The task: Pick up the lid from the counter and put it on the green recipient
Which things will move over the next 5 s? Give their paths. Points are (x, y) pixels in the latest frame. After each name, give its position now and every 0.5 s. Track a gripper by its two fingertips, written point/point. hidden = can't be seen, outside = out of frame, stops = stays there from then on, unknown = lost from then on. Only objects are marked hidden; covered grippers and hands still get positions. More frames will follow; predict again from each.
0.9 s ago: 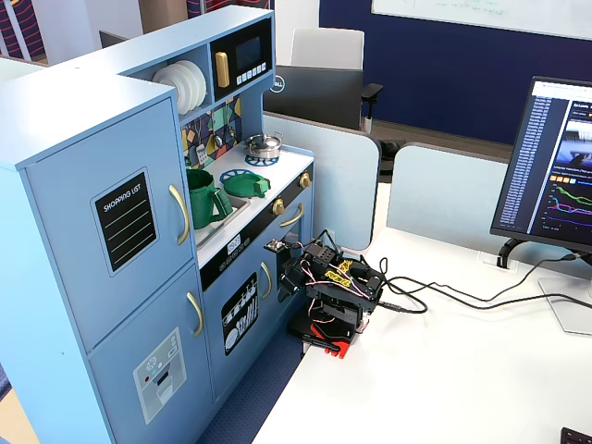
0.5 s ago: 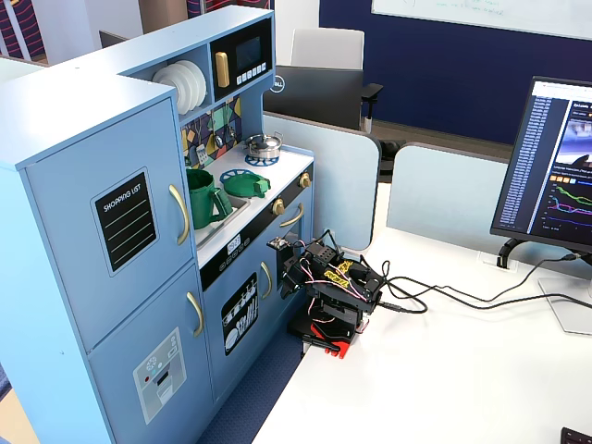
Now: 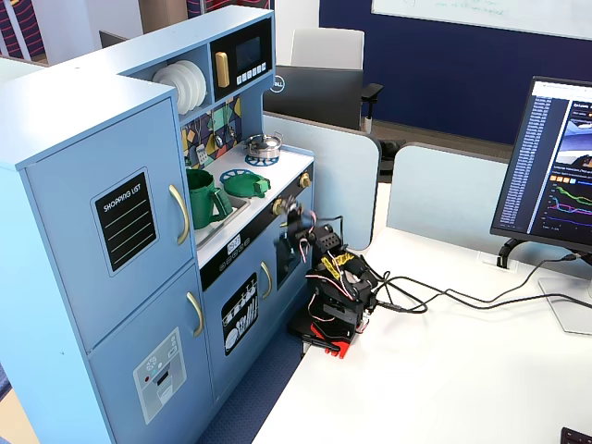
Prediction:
green lid: (246, 185) (246, 185) (246, 185) (243, 181) (232, 164) (210, 159) (196, 166) (196, 175) stops
black robot gripper: (279, 265)/(283, 264) (260, 191)/(264, 190) (247, 186)/(258, 182) (245, 185)/(255, 179) (240, 164)/(248, 160) (223, 157)/(230, 152) (206, 163)/(214, 156) (203, 171)/(212, 163) (204, 175)/(215, 166) (206, 179)/(223, 165) (264, 231)/(270, 226)

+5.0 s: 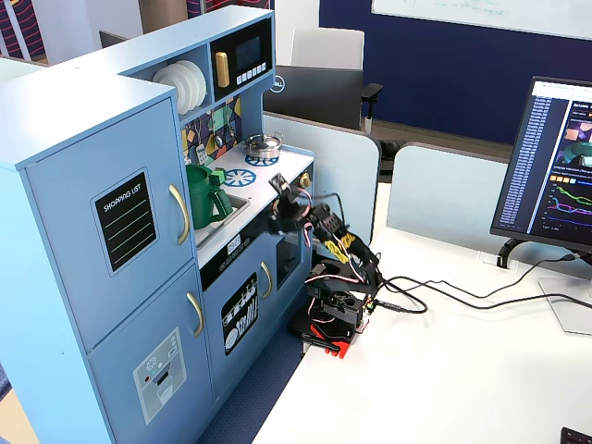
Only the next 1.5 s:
black robot gripper: (264, 231)/(270, 226) (276, 288)/(279, 286) (277, 294)/(280, 292) (278, 300)/(281, 298)

